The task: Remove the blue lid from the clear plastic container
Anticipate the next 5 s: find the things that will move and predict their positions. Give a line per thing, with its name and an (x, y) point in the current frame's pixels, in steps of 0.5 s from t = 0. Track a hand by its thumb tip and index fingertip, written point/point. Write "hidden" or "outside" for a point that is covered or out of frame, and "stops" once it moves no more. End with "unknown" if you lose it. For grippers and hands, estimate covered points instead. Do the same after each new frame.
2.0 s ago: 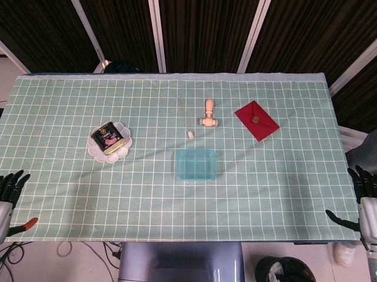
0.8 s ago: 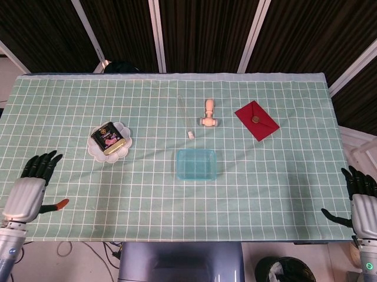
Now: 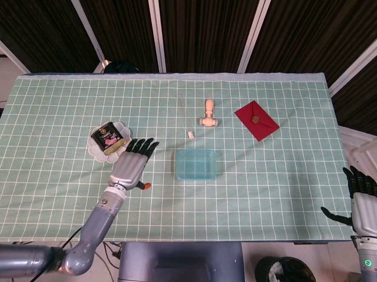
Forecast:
blue plastic lid: (196, 164) (196, 164) (196, 164) (197, 165) (199, 168) (195, 179) (196, 183) (199, 186) (203, 191) stops
clear plastic container: (196, 165) (196, 165) (196, 165) (197, 166) (199, 168) (195, 180) (196, 184) (199, 186) (203, 192) stops
left robot hand: (150, 185)/(158, 142) (177, 182)/(185, 142) (190, 186)/(197, 147) (195, 185)/(204, 147) (197, 186)/(208, 150) (189, 196)/(209, 164) (189, 200)/(210, 169) (191, 203)/(213, 172) (196, 207)/(216, 176) stops
right robot hand: (322, 207)/(343, 168) (321, 207)/(343, 168) (320, 208)/(342, 169) (320, 209)/(342, 170) (320, 210)/(341, 170) (306, 210)/(323, 169) (256, 217)/(264, 174) (222, 222)/(226, 179) (211, 217)/(217, 176) (210, 214)/(217, 173) (211, 213)/(219, 171)

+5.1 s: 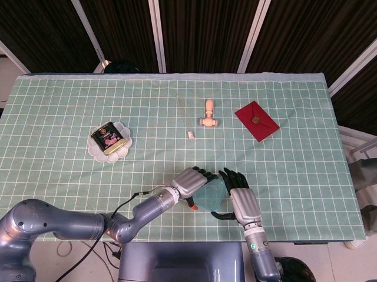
blue plastic lid: (206, 192) (205, 191) (205, 191) (206, 191) (209, 194) (209, 193) (207, 189) (209, 186) (213, 183) (214, 181) (224, 176)
left robot hand: (197, 209)/(218, 177) (196, 207)/(217, 176) (195, 207)/(216, 176) (196, 208)/(217, 177) (201, 212)/(222, 180) (201, 211)/(222, 177) (199, 208)/(221, 173) (200, 208)/(223, 174) (196, 202)/(220, 168) (186, 195)/(208, 159) (175, 189)/(196, 150)
right robot hand: (211, 213)/(219, 171) (214, 211)/(223, 170) (212, 210)/(223, 169) (210, 209)/(224, 168) (213, 211)/(223, 168) (214, 209)/(226, 167) (216, 203)/(221, 190) (219, 201)/(223, 194) (218, 197)/(224, 197) (217, 193)/(224, 195) (224, 179)/(232, 183)

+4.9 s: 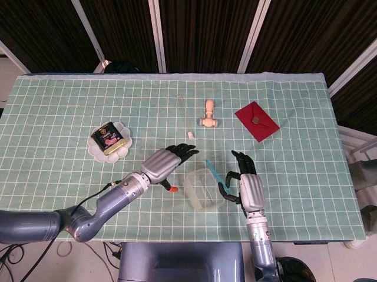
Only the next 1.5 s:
blue plastic lid: (218, 177) (248, 170) (266, 180) (267, 190)
clear plastic container: (204, 190) (196, 194) stops
left robot hand: (177, 190)/(199, 152) (167, 184)/(187, 144) (149, 183)/(164, 140) (112, 190)/(120, 145)
right robot hand: (219, 183)/(227, 187) (244, 163)/(252, 168) (264, 169)/(281, 135) (285, 173)/(305, 138)

